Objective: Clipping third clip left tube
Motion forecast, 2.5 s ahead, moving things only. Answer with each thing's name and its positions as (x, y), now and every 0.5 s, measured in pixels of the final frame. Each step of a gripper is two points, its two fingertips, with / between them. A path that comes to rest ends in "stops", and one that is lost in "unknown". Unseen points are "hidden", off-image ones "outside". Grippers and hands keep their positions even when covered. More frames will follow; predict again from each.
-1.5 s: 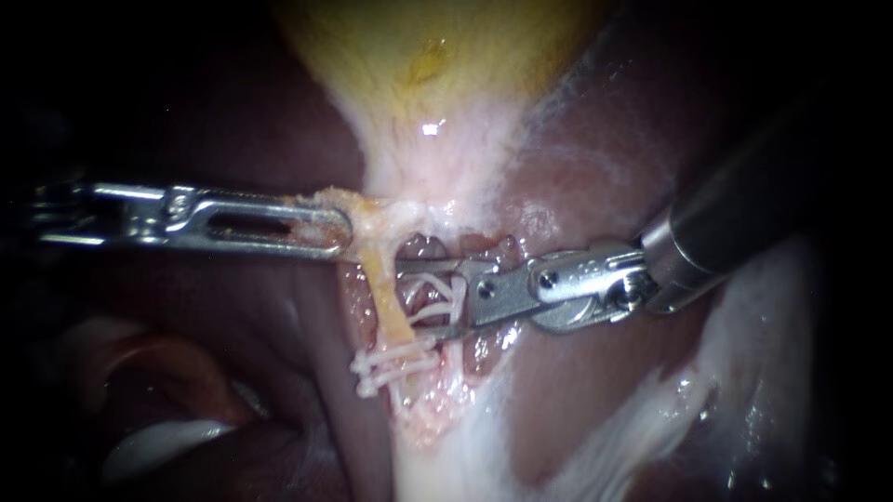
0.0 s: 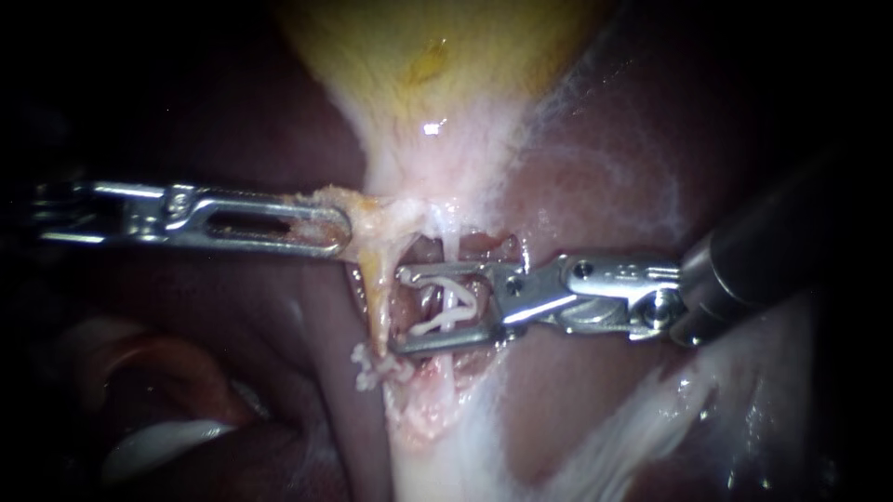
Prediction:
white surgical clip: (437, 307) (429, 313) (412, 305) (387, 300) (370, 300) (373, 294)
right gripper: (400, 275)/(393, 347) (394, 281)/(383, 357) (379, 273)/(363, 346) (344, 272)/(337, 341) (324, 286)/(319, 321) (325, 283)/(322, 302)

